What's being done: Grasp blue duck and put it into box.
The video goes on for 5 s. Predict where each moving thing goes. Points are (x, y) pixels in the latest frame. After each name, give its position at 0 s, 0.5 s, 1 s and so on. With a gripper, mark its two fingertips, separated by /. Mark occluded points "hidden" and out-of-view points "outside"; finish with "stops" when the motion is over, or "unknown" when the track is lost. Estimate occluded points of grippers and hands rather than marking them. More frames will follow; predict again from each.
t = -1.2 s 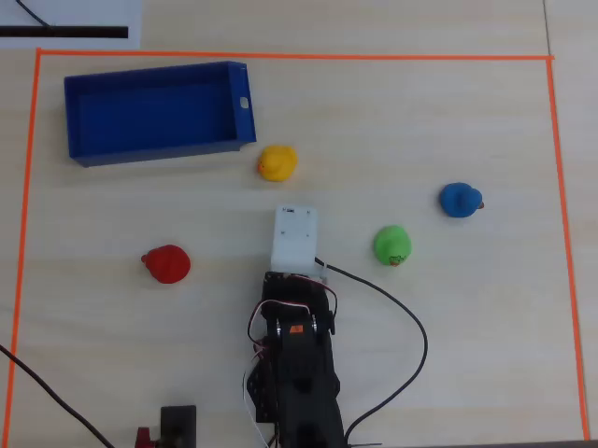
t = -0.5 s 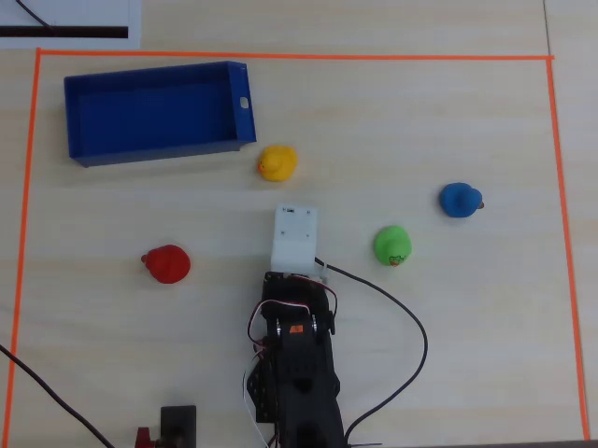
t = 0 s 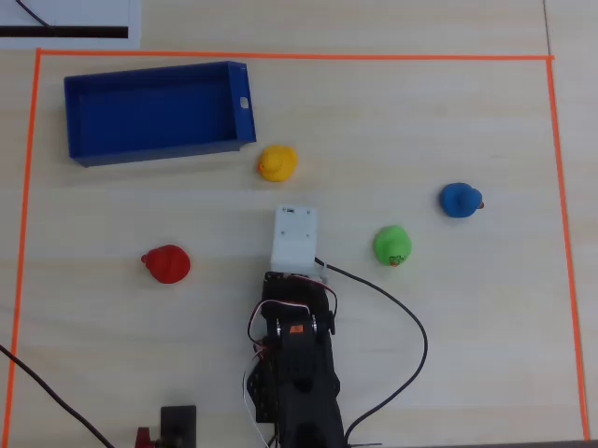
gripper: (290, 278)/(287, 278) (290, 278)/(287, 278) (320, 239)/(297, 231) (451, 167)/(409, 130) (508, 183)/(472, 140) (515, 198)/(482, 154) (503, 207)/(472, 165) (482, 210)/(452, 170) (469, 210)/(464, 202) (417, 146)/(412, 137) (228, 130)/(221, 124)

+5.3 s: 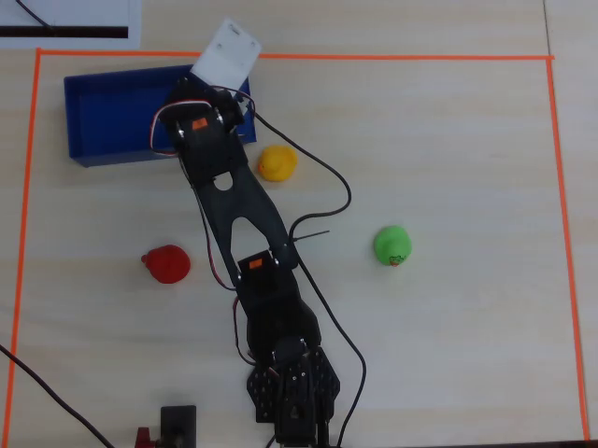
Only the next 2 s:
gripper: (196, 107)/(188, 101) (177, 111)/(148, 92) (211, 116)/(211, 115) (283, 232)/(283, 232) (291, 276)/(291, 276)

